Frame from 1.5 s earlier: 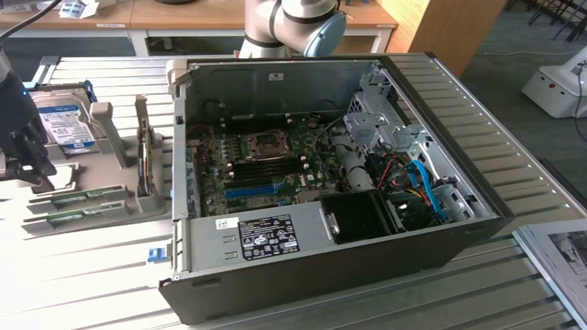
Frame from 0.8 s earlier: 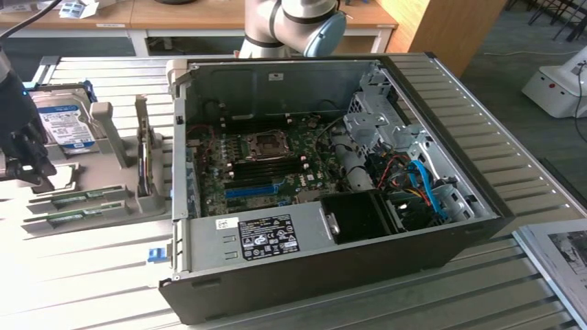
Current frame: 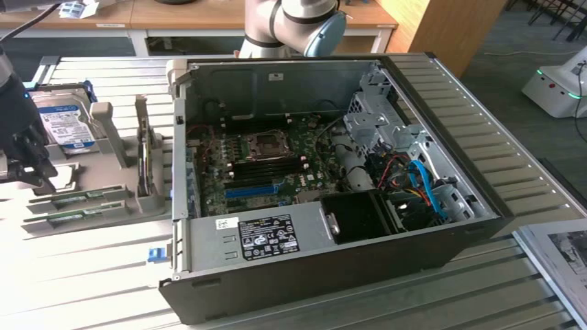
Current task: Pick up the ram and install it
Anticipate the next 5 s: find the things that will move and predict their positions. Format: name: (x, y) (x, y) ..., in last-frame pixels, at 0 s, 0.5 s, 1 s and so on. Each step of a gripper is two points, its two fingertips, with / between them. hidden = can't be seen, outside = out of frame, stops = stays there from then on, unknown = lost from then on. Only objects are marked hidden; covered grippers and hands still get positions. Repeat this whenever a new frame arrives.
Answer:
black robot gripper: (39, 195)/(44, 181) (40, 197)/(45, 183) (41, 198)/(46, 184) (42, 199)/(47, 185) (43, 200)/(48, 186) (43, 201)/(49, 186) (43, 202)/(48, 187) (42, 204)/(48, 189) stops

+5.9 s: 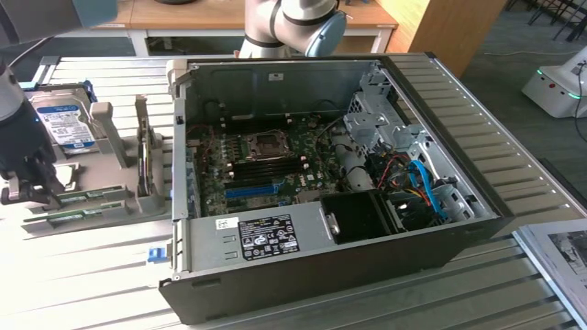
black robot gripper: (45, 210)/(50, 195) (47, 212)/(52, 197) (47, 212)/(52, 198) (47, 214)/(52, 199) (47, 215)/(52, 201) (47, 215)/(52, 201) (50, 215)/(55, 201) (55, 215)/(60, 201) (60, 214)/(65, 199) (65, 213)/(70, 199) (70, 213)/(74, 198)

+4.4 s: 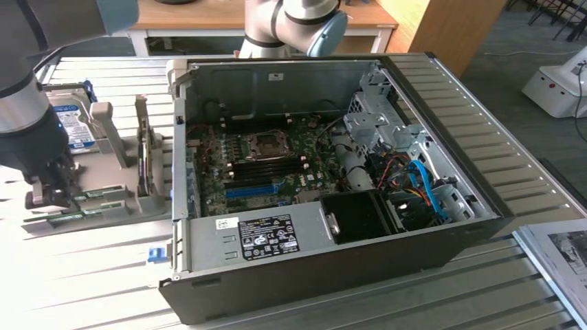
black robot gripper: (64, 214)/(69, 199) (69, 213)/(73, 198) (72, 213)/(76, 198) (73, 214)/(77, 199) (75, 215)/(78, 200) (76, 216)/(79, 201) (77, 216)/(81, 202) stops

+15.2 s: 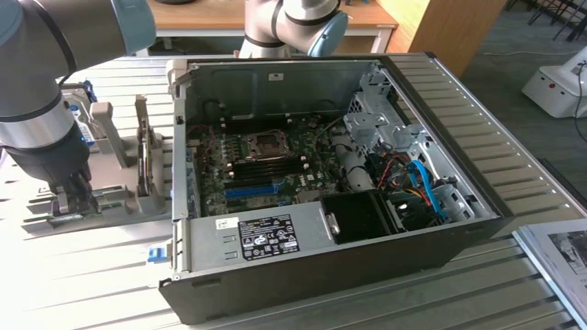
green RAM stick: (74, 214) (74, 214) (74, 214) (74, 214) (73, 212) (71, 210) (70, 209) (69, 208) (68, 206) stops
black robot gripper: (83, 214)/(83, 211) (83, 214)/(83, 211) (83, 214)/(83, 211) (83, 214)/(83, 211) (81, 212)/(82, 209) (79, 210)/(80, 207) (78, 209)/(79, 205) (77, 208)/(78, 204) (76, 206)/(77, 202) stops

